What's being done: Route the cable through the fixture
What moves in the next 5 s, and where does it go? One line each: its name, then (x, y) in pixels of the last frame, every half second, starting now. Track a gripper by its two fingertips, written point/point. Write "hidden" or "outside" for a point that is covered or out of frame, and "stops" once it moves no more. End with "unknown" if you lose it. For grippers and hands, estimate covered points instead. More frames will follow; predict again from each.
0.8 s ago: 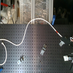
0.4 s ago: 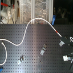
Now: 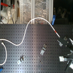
white cable with red mark: (26, 31) (26, 31) (26, 31) (26, 31) (26, 30) (26, 29) stops
robot's right gripper: (69, 51)/(70, 50) (65, 54)/(66, 53) (63, 55)/(64, 55) (59, 54)/(60, 54) (58, 51)/(58, 51) (56, 49)/(56, 48) (56, 47)/(56, 46) (57, 46)/(57, 45) (53, 49)/(53, 48) (56, 48)/(56, 47) (64, 45)/(64, 44)

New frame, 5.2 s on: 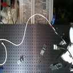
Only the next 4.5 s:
robot's right gripper: (65, 45)/(65, 45) (69, 46)/(69, 45) (67, 44)/(68, 44) (66, 44)/(66, 43) (63, 44)/(64, 44) (59, 46)/(60, 45) (59, 46)/(60, 45) (59, 42)/(59, 41) (57, 41)/(57, 41) (54, 42)/(54, 42)

